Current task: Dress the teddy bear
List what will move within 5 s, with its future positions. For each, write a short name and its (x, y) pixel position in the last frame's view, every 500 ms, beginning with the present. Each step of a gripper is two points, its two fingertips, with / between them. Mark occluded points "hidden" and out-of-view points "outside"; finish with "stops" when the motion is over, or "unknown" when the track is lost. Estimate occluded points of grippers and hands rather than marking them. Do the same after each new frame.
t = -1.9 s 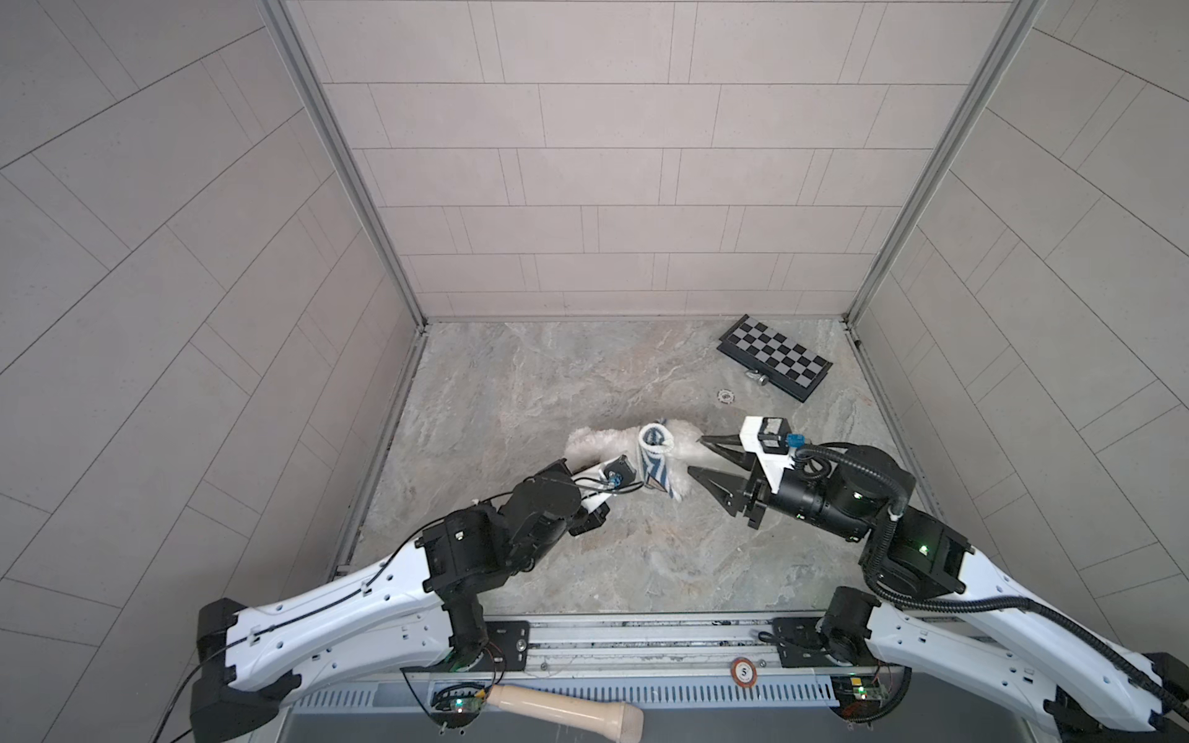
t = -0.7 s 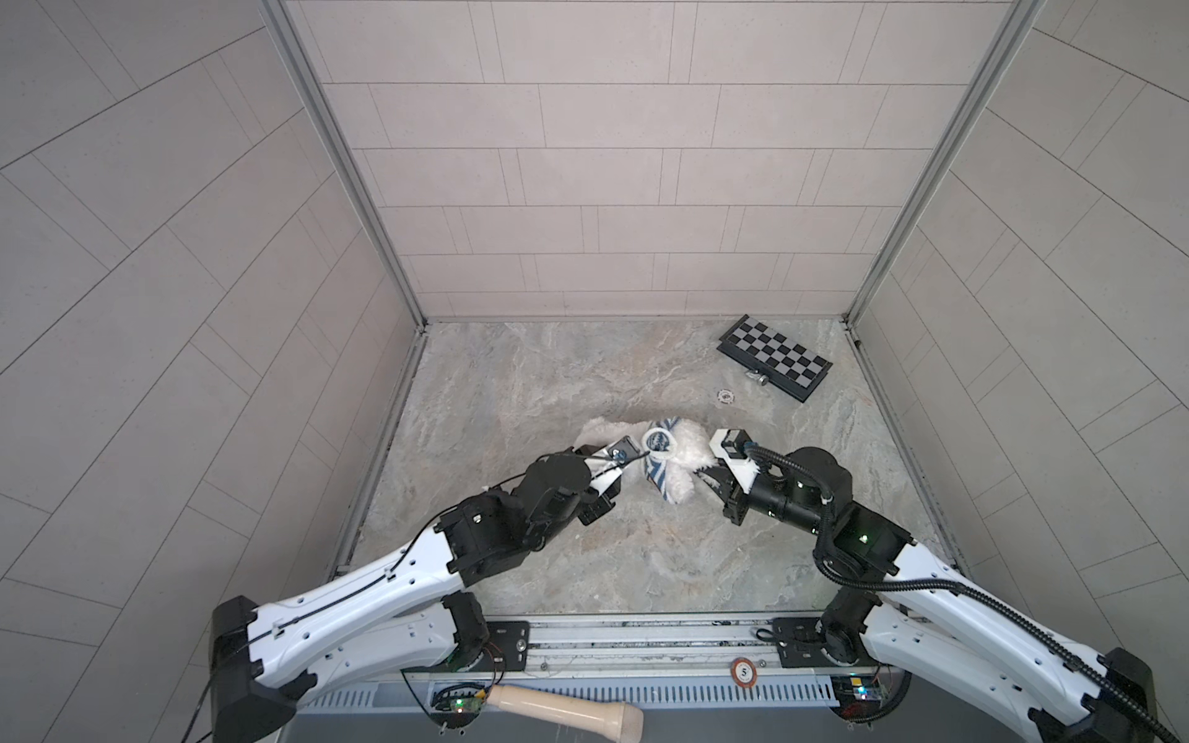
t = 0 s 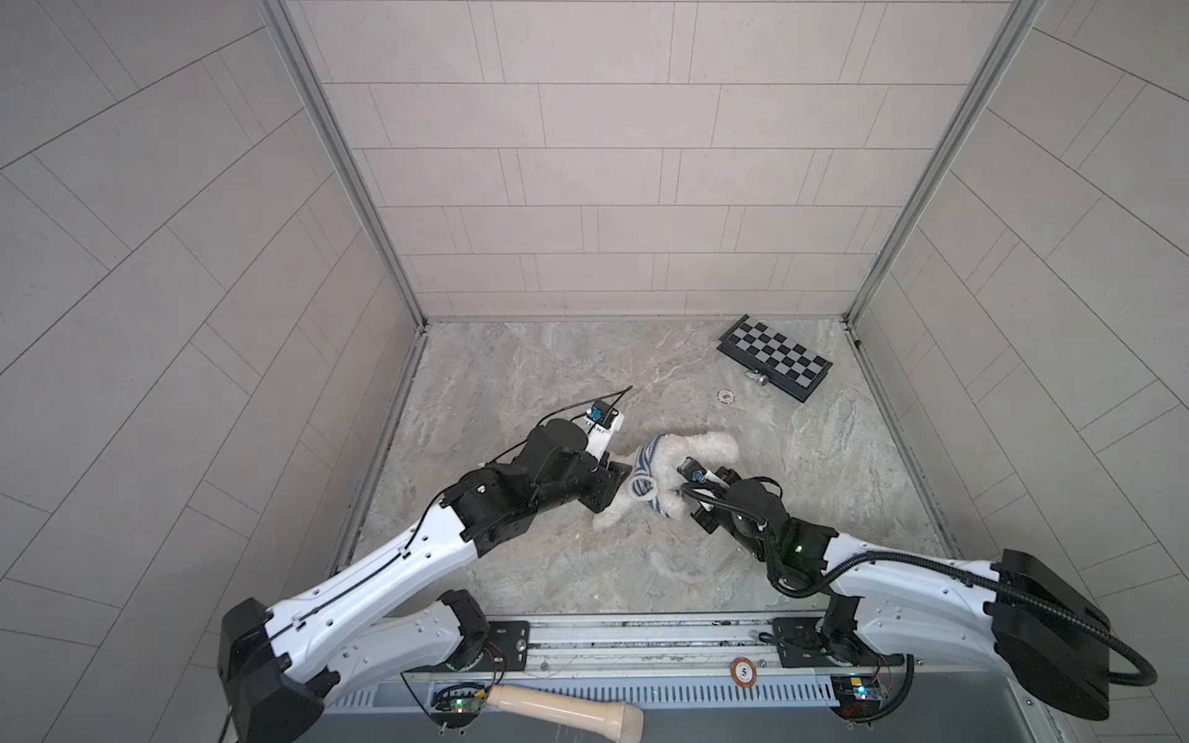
white teddy bear: (658, 470) (661, 482) (663, 491) (663, 494) (666, 494) (668, 494) (669, 495) stops
blue and white striped sweater: (646, 474) (651, 480) (654, 487) (656, 489) hidden hidden (660, 488) (665, 497) stops
left gripper: (633, 477)/(630, 468) (647, 491)/(644, 480) (643, 496)/(641, 486) (646, 499)/(644, 488) (664, 498)/(661, 487) (662, 497)/(660, 486) (654, 498)/(652, 489) (656, 503)/(654, 494) (656, 505)/(654, 496) (657, 505)/(656, 496) (642, 519)/(639, 509)
right gripper: (682, 494)/(689, 477) (685, 510)/(692, 493) (694, 519)/(702, 503) (697, 520)/(704, 505) (699, 521)/(706, 506) (700, 521)/(708, 506) (699, 515)/(711, 498) (681, 497)/(706, 482) (665, 506)/(682, 493) stops

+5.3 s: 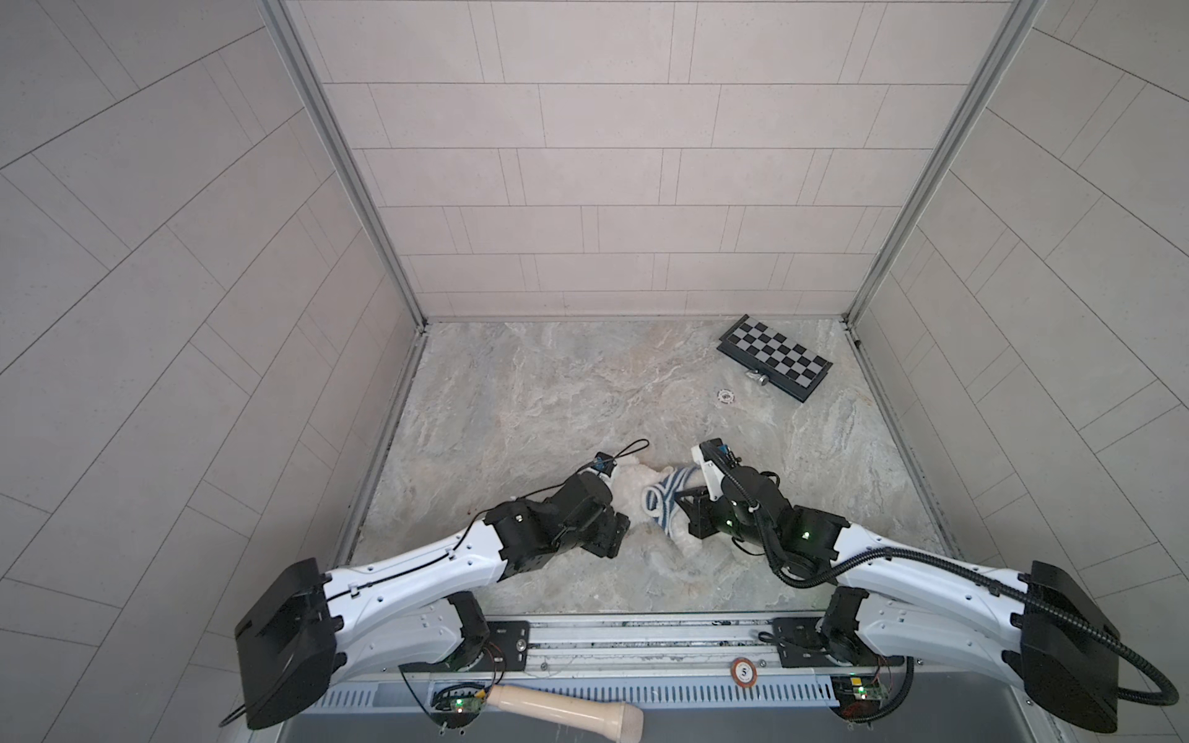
white teddy bear: (672, 503) (676, 502) (684, 515) (674, 518) (665, 512) (656, 505) (646, 496) (636, 477) (611, 458) (597, 439) (619, 429)
blue and white striped sweater: (671, 498) (678, 498) (678, 507) (661, 516) (659, 514) (656, 511) (652, 505) (641, 487) (618, 471) (609, 450) (632, 432)
left gripper: (630, 529)/(626, 518) (637, 520)/(633, 511) (633, 498)/(632, 483) (632, 492)/(630, 481) (618, 484)/(615, 474) (604, 475)/(601, 466) (592, 465)/(588, 457) (590, 449)/(586, 441) (578, 437)/(574, 429) (578, 429)/(573, 420) (601, 426)/(596, 416)
right gripper: (672, 498)/(680, 492) (672, 498)/(680, 492) (669, 513)/(674, 507) (643, 531)/(648, 526) (652, 536)/(658, 530) (661, 541)/(667, 535) (668, 542)/(674, 535) (666, 530)/(674, 519) (654, 516)/(665, 496) (633, 506)/(649, 477) (628, 489)/(646, 463)

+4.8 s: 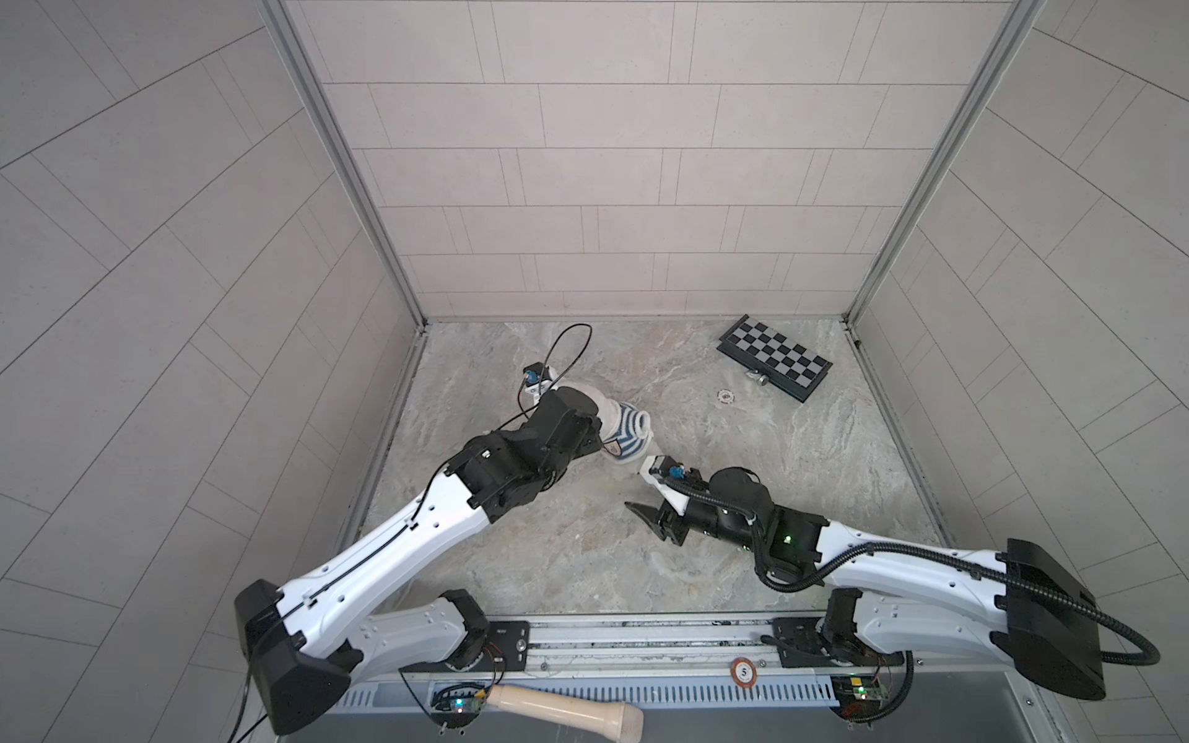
white teddy bear: (613, 427) (628, 431) (632, 436) (638, 445) (650, 466) (650, 472) (652, 466) (655, 463) stops
blue and white striped sweater: (628, 431) (637, 433) (633, 441) (632, 452) (643, 474) (637, 466) (636, 463) (636, 460) (638, 457) (645, 463) (652, 461)
left gripper: (598, 424)/(593, 414) (606, 429)/(600, 420) (601, 422)/(595, 413) (601, 422)/(595, 413) (622, 451)/(619, 442) (633, 444)/(632, 433) (658, 461)/(655, 451) (663, 458)/(660, 449) (660, 450)/(660, 441) (638, 482)/(637, 473) (648, 494)/(648, 483)
right gripper: (624, 503)/(643, 476) (633, 468)/(650, 444) (641, 463)/(652, 448) (649, 461)/(656, 453) (660, 470)/(665, 463) (658, 464)/(663, 457) (664, 461)/(671, 454) (667, 462)/(674, 454) (672, 463)/(680, 455) (688, 464)/(694, 457) (689, 468)/(696, 461)

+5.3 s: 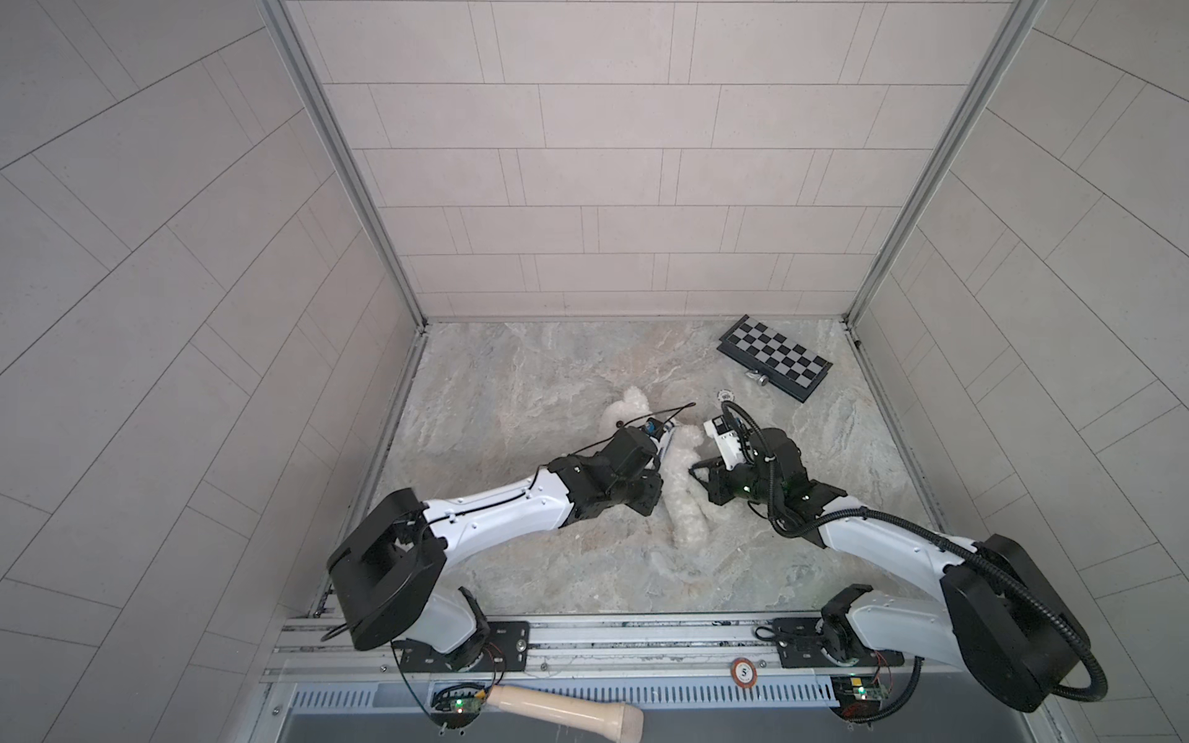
blue and white striped sweater: (656, 459) (637, 479) (637, 479) (637, 479) (639, 481) (642, 477) (654, 469) (670, 465) stops
left gripper: (660, 496)/(660, 485) (661, 457)/(660, 450) (660, 457)/(658, 450) (658, 453)/(656, 446) (659, 455)/(657, 447) (671, 450)/(669, 441) (691, 458)/(688, 450) (702, 474)/(698, 467) (695, 488)/(691, 481) (687, 494)/(683, 487) (682, 494)/(678, 487)

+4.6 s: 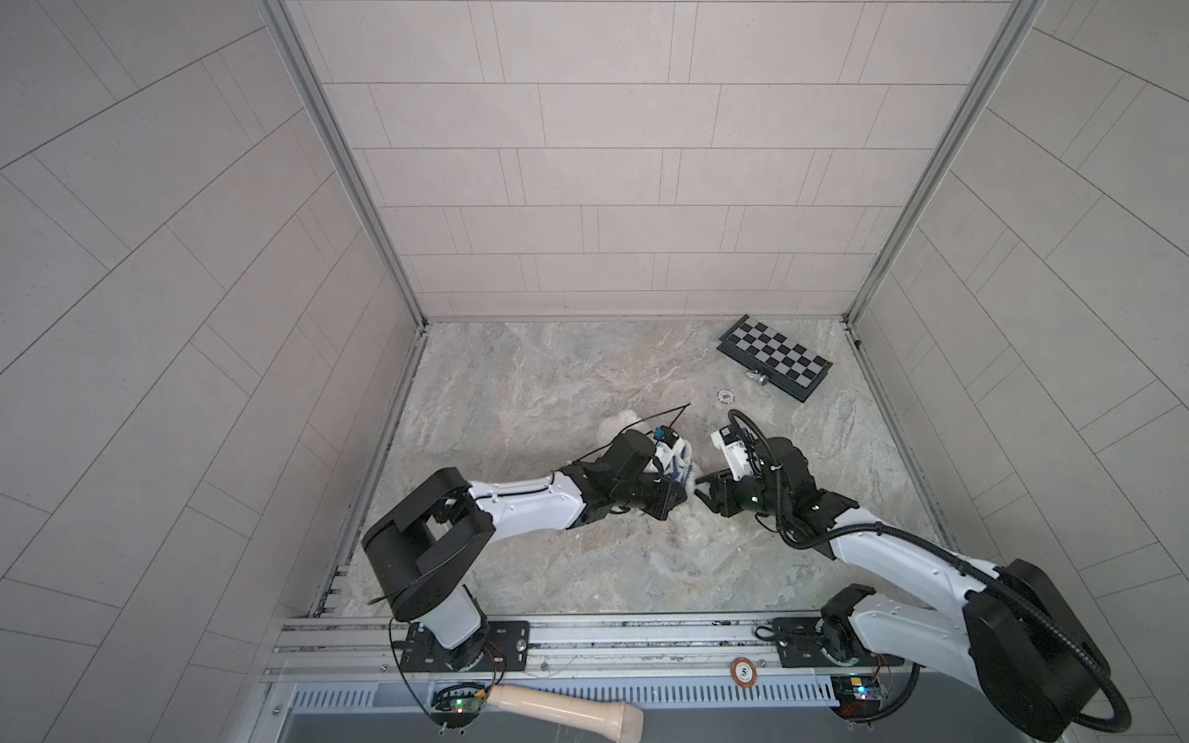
right gripper: (693, 492)/(699, 477) (686, 470)/(693, 464) (687, 468)/(693, 463) (685, 463)/(691, 457) (688, 466)/(694, 460) stops

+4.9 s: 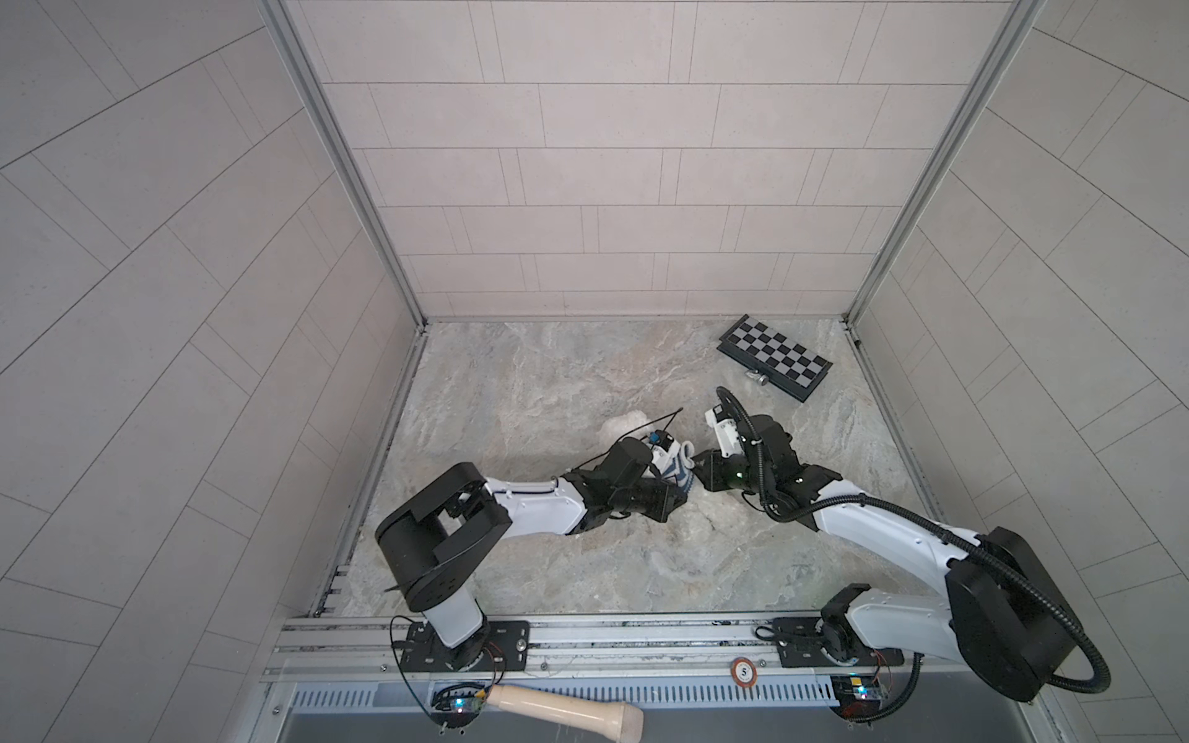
white teddy bear: (674, 481) (672, 481) (671, 485) (671, 485) (665, 490) (663, 490) (660, 490) (655, 483) (649, 475) (644, 470) (622, 482)
blue and white striped sweater: (674, 468) (672, 470) (671, 472) (667, 472) (652, 477) (651, 477) (650, 477) (647, 472) (642, 466) (639, 466) (619, 478)
left gripper: (686, 496)/(682, 489) (686, 498)/(682, 490) (684, 502)/(680, 494) (663, 494)/(663, 481) (626, 440)/(630, 422) (626, 439)/(630, 422) (626, 437)/(630, 423) (614, 437)/(619, 425) (600, 439)/(606, 428) (592, 442)/(597, 431) (589, 445)/(596, 434)
right gripper: (691, 470)/(695, 455) (689, 472)/(691, 457) (691, 472)/(693, 459) (686, 466)/(691, 461) (676, 464)/(682, 459) (673, 464)/(678, 459) (669, 464)/(675, 459) (669, 463)/(674, 458) (669, 463)/(674, 458) (669, 468)/(674, 462) (636, 488)/(643, 482)

